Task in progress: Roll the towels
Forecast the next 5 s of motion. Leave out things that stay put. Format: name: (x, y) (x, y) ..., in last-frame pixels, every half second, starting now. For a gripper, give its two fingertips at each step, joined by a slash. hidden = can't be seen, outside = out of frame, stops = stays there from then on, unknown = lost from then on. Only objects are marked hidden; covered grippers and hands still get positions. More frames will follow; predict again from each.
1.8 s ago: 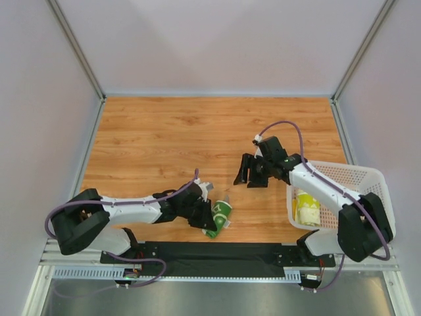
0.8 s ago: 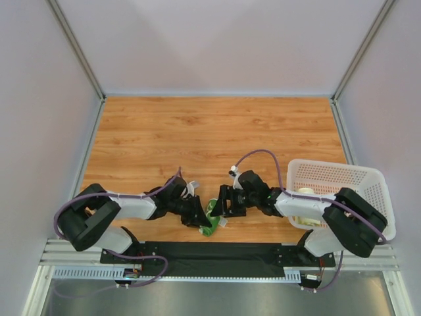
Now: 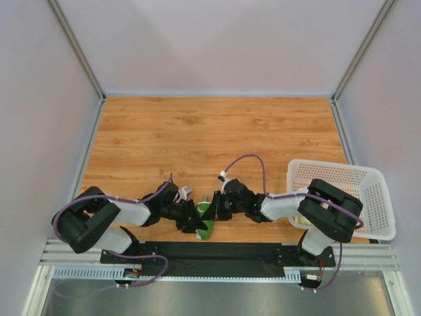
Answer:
green patterned rolled towel: (205, 221) (236, 180) (294, 180) (288, 188) (288, 185) (255, 181) (287, 159) (312, 154) (317, 160) (311, 164) (278, 165)
yellow patterned rolled towel: (307, 207) (307, 207) (312, 207) (311, 208) (302, 209) (299, 202) (303, 195) (305, 192) (305, 193) (300, 193) (254, 186)
white perforated plastic basket: (340, 198) (340, 198) (344, 199) (338, 189) (331, 195) (332, 197) (335, 200) (336, 201) (337, 202) (330, 201) (281, 188)
robot's left gripper: (204, 231)/(207, 229) (196, 218)/(203, 216) (188, 219)/(196, 218) (183, 221)/(190, 221) (182, 221)/(189, 221) (181, 216)/(188, 216) (192, 204)/(200, 205) (249, 181)/(259, 184) (282, 183)/(294, 188) (284, 189)/(286, 189) (229, 182)/(231, 182)
robot's right gripper: (203, 218)/(204, 218) (237, 178)/(238, 178) (299, 176)/(301, 177) (290, 185)/(292, 186) (289, 186)/(291, 187) (256, 180)/(257, 181) (282, 152)/(283, 153) (318, 152)/(319, 153) (319, 160)/(321, 161) (317, 162)/(318, 163) (276, 167)/(277, 168)

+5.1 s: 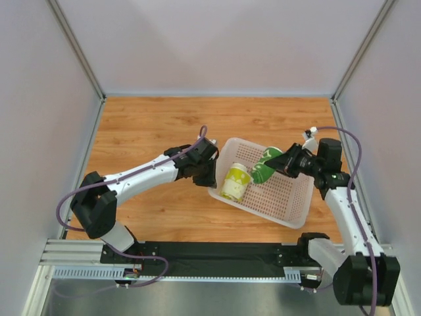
green patterned rolled towel: (266, 165) (239, 187) (239, 188) (238, 189) (239, 189) (260, 192) (287, 199) (292, 202) stops
yellow patterned rolled towel: (236, 182) (221, 184) (221, 184) (221, 183) (222, 182) (242, 185) (268, 191) (273, 195) stops
white perforated plastic basket: (262, 182) (249, 182) (249, 182) (249, 181) (250, 181) (271, 185) (299, 193) (305, 195) stops
robot's left gripper: (214, 186)/(215, 186) (199, 192)/(201, 192) (199, 192)/(201, 192) (199, 192)/(201, 192) (201, 191)/(203, 191) (220, 191)/(221, 191) (256, 201)/(258, 200) (249, 208)/(261, 208) (225, 188)/(243, 187) (147, 169)/(171, 166) (119, 179)/(142, 175)
robot's right gripper: (266, 164)/(266, 164) (238, 185)/(239, 186) (232, 189)/(236, 190) (238, 188)/(251, 190) (239, 185)/(253, 187) (246, 170)/(261, 171) (263, 158)/(279, 159) (265, 160)/(281, 162) (266, 164)/(284, 164) (260, 173)/(278, 173) (256, 174)/(273, 174)

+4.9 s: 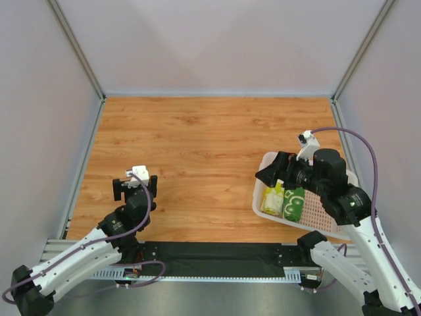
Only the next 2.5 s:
robot's left gripper: (121, 180)/(144, 177) (113, 173)/(134, 166) (119, 159)/(140, 155) (124, 159)/(145, 158) stops
robot's right gripper: (257, 174)/(274, 174) (253, 175)/(270, 175) (253, 174)/(271, 173) (251, 164)/(272, 160) (259, 160)/(282, 156) (282, 151)/(304, 154)

